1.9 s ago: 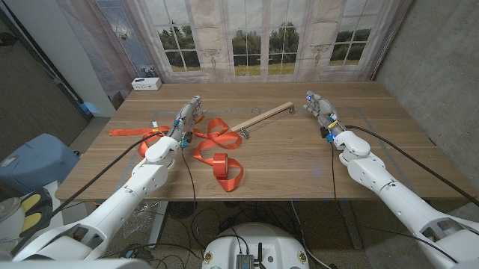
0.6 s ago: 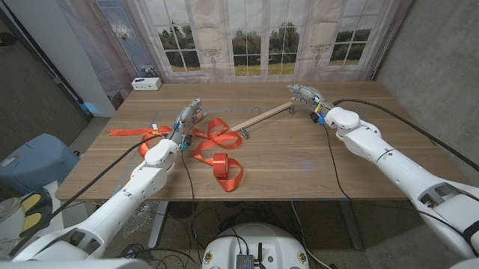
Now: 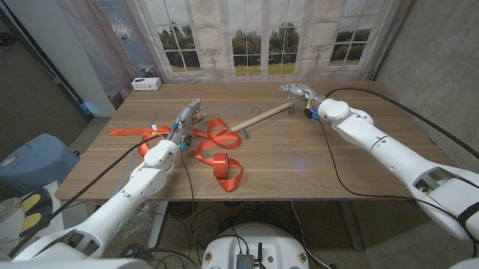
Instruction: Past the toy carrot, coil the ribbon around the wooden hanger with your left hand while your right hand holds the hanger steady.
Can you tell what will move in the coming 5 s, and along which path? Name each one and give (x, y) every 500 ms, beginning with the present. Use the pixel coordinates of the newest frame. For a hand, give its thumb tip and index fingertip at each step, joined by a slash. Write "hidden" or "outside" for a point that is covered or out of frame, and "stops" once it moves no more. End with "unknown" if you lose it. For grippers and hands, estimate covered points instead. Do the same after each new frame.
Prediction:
right robot hand: (287, 98)/(281, 88) (287, 98)/(277, 91) (285, 101)/(274, 95) (284, 104)/(273, 98) (284, 106)/(272, 100) (283, 110)/(271, 104) (281, 111)/(272, 107) (280, 113)/(272, 109) (280, 116)/(273, 112) (283, 121)/(277, 116) (286, 122)/(281, 117)

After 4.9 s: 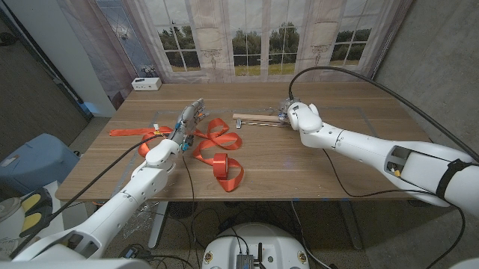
wooden clip hanger: (266, 119) (270, 122) (274, 125) (278, 124) (283, 119) (289, 115) (294, 112) (300, 108) (304, 103) (307, 97) (309, 93)
left robot hand: (208, 114)/(203, 99) (210, 113)/(206, 98) (212, 111)/(213, 101) (217, 111)/(219, 103) (225, 113)/(222, 105) (232, 117)/(225, 108) (238, 126)/(227, 114) (241, 133)/(225, 119) (246, 144)/(227, 130) (247, 149)/(225, 137) (244, 147)/(218, 135)
right robot hand: (285, 121)/(281, 117) (289, 124)/(285, 119) (293, 126)/(289, 118) (298, 126)/(294, 117) (303, 122)/(300, 113) (309, 119)/(306, 110) (314, 116)/(312, 107) (319, 112)/(317, 103) (323, 107)/(321, 97) (325, 103)/(323, 93) (326, 100)/(324, 90)

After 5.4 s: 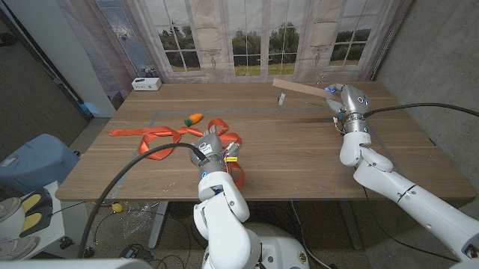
wooden clip hanger: (310, 92) (311, 91) (310, 91) (306, 91) (299, 89) (297, 87) (300, 88) (304, 90) (307, 92) stops
left robot hand: (239, 144)/(215, 126) (233, 139)/(214, 127) (229, 136)/(212, 125) (225, 135)/(208, 123) (216, 123)/(199, 104) (212, 103)/(192, 81) (225, 106)/(202, 88) (233, 124)/(217, 104) (234, 139)/(227, 113) (227, 136)/(229, 105) (218, 135)/(228, 106)
right robot hand: (327, 99)/(326, 89) (328, 99)/(327, 89) (326, 99)/(325, 89) (322, 98)/(321, 88) (316, 96)/(315, 86) (313, 95)/(312, 85) (317, 96)/(316, 86) (320, 98)/(320, 88) (324, 100)/(323, 90) stops

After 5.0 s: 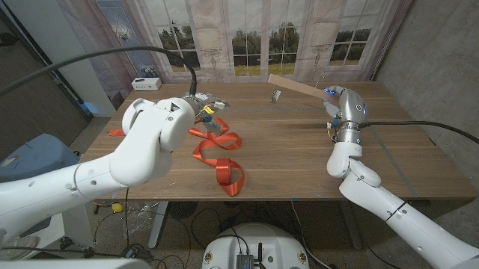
wooden clip hanger: (308, 91) (305, 91) (305, 91) (303, 90) (302, 90) (301, 90) (300, 90) (297, 91) (295, 91) stops
left robot hand: (218, 135)/(228, 106) (208, 145)/(217, 116) (205, 153)/(218, 127) (205, 159)/(224, 134) (207, 163)/(232, 140) (208, 165)/(238, 147) (206, 165)/(239, 153) (204, 167)/(237, 158) (204, 170)/(236, 164) (207, 171)/(232, 169) (211, 171)/(228, 173)
right robot hand: (325, 102)/(324, 90) (322, 101)/(322, 90) (322, 100)/(322, 90) (321, 100)/(321, 90) (320, 100)/(320, 90) (320, 100)/(320, 90) (319, 101)/(319, 91) (317, 102)/(318, 92) (314, 102)/(315, 91) stops

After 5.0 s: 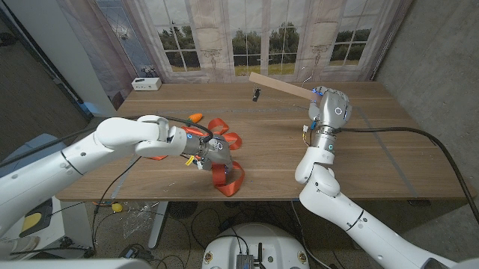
wooden clip hanger: (293, 91) (292, 91) (293, 90) (296, 90) (299, 92) (298, 95) (292, 99) (278, 101) (267, 103) (263, 102) (263, 99)
red satin ribbon with spool: (196, 150) (196, 149) (197, 146) (196, 142) (195, 137) (193, 133) (191, 128) (194, 122) (198, 116) (202, 112) (206, 109)
left robot hand: (211, 171)/(228, 173) (213, 167)/(230, 169) (218, 150)/(235, 148) (216, 133)/(233, 126) (211, 120)/(225, 108) (205, 107)/(215, 92) (202, 92)/(208, 74) (210, 74)/(214, 56) (221, 58)/(224, 38) (234, 53)/(235, 29) (244, 51)/(248, 26)
right robot hand: (312, 102)/(312, 90) (311, 101)/(312, 90) (312, 100)/(313, 90) (315, 101)/(316, 90) (318, 103)/(319, 92) (318, 106)/(318, 95) (312, 108)/(311, 97) (299, 107)/(297, 97) (289, 107)/(287, 97) (285, 107)/(282, 96) (284, 105)/(282, 95)

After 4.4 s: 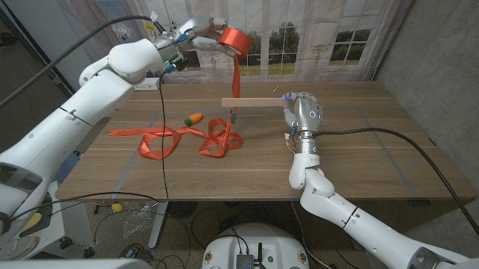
wooden clip hanger: (263, 103) (263, 100) (264, 97) (266, 92) (273, 84) (282, 74) (291, 66) (297, 65) (293, 65) (286, 66) (275, 71)
red satin ribbon with spool: (201, 113) (206, 109) (210, 106) (214, 105) (217, 106) (219, 112) (222, 108) (222, 107) (219, 107) (215, 106) (214, 102)
left robot hand: (232, 53)/(232, 29) (242, 52)/(246, 27) (252, 50)/(259, 25) (260, 53)/(269, 27) (263, 67)/(274, 40) (262, 90)/(269, 64) (242, 95)/(246, 72) (222, 92)/(220, 72) (209, 83)/(203, 66) (198, 73)/(188, 59) (204, 52)/(194, 37)
right robot hand: (285, 107)/(282, 96) (285, 105)/(282, 95) (284, 104)/(282, 94) (285, 102)/(284, 92) (290, 96)/(292, 87) (297, 90)/(301, 80) (307, 86)/(312, 76) (311, 85)/(316, 76) (307, 85)/(312, 75) (301, 85)/(305, 73) (292, 88)/(295, 76)

